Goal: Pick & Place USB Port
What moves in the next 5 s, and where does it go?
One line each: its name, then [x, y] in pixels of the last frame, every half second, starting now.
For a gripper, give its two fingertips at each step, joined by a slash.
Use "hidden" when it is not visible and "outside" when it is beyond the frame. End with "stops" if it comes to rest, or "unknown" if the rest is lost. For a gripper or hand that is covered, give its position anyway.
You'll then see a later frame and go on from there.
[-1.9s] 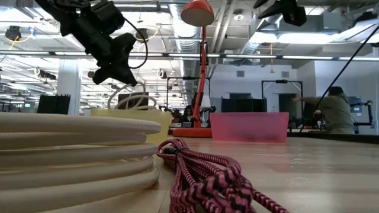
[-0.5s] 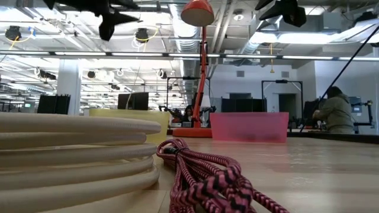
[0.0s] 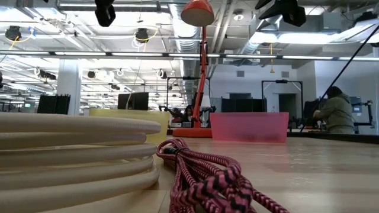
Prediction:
robot's left gripper: outside outside outside outside outside outside [133, 6]/outside [132, 22]/[130, 11] stops
robot's right gripper: [256, 10]/[259, 18] outside outside outside outside [182, 69]/[205, 82] [196, 122]/[215, 128] [169, 112]/[191, 121] [167, 112]/[209, 129] [179, 141]/[217, 153] [195, 196]/[205, 197]

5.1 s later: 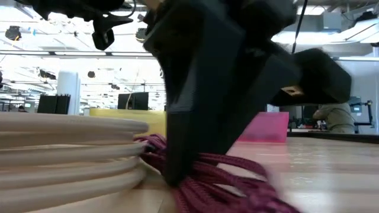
pink and black braided cable: [213, 179] [242, 71] [233, 25] [241, 48] [250, 86] [252, 106] hidden hidden hidden hidden hidden
robot's left gripper: [132, 21]/[130, 9] [132, 20]/[131, 8] [132, 19]/[131, 8] [132, 20]/[131, 8] [132, 20]/[131, 8] [132, 20]/[131, 8] [132, 20]/[131, 8] [132, 20]/[131, 8] [132, 20]/[131, 9] outside outside
robot's right gripper: [192, 184]/[197, 185] [241, 78]/[241, 79] [229, 24]/[229, 24] [240, 54]/[240, 54] [250, 87]/[250, 87] [260, 114]/[260, 114] [250, 120]/[253, 120] [244, 111]/[248, 111] [212, 42]/[213, 43] outside [258, 15]/[259, 15]

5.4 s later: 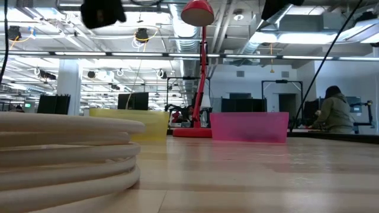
thick white coiled cable: [62, 159] [62, 159] [71, 146] [97, 106] [124, 66] [133, 57] [128, 76] [123, 95] [121, 109] [123, 116] [123, 117]
robot's left gripper: [126, 20]/[126, 20] [89, 66]/[90, 64] [84, 117]/[84, 100] [66, 164]/[67, 160] [86, 144]/[86, 144] [142, 40]/[142, 39] [127, 46]/[127, 46] [114, 87]/[114, 87] [109, 106]/[110, 106] [130, 89]/[135, 87] [149, 24]/[150, 20]
robot's right gripper: [263, 19]/[263, 19] [271, 38]/[271, 38] [271, 39]/[271, 39] [271, 39]/[271, 39] [271, 39]/[271, 39] [270, 39]/[270, 39] [269, 38]/[270, 39] [268, 40]/[269, 40] [268, 43]/[268, 43] [268, 43]/[268, 43] [260, 22]/[260, 22]

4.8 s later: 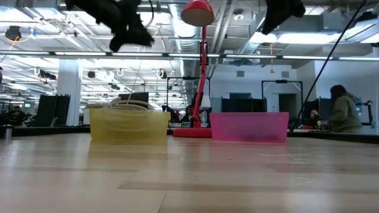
robot's left gripper: [151, 48]/[153, 45] outside outside outside outside outside outside outside outside outside outside
robot's right gripper: [263, 35]/[263, 35] outside outside outside outside outside outside outside outside outside [318, 10]/[318, 11]

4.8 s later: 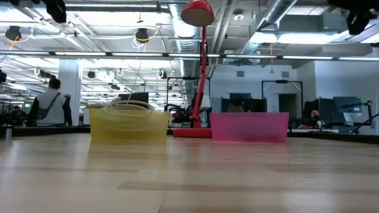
robot's left gripper: outside [93, 7]/[92, 5] [100, 26]/[99, 24] stops
robot's right gripper: outside [310, 25]/[310, 26] [303, 52]/[303, 52] [299, 51]/[299, 52] [304, 33]/[304, 34] [311, 26]/[310, 27] [301, 33]/[301, 33] [297, 52]/[296, 53] [296, 55]/[296, 55] stops

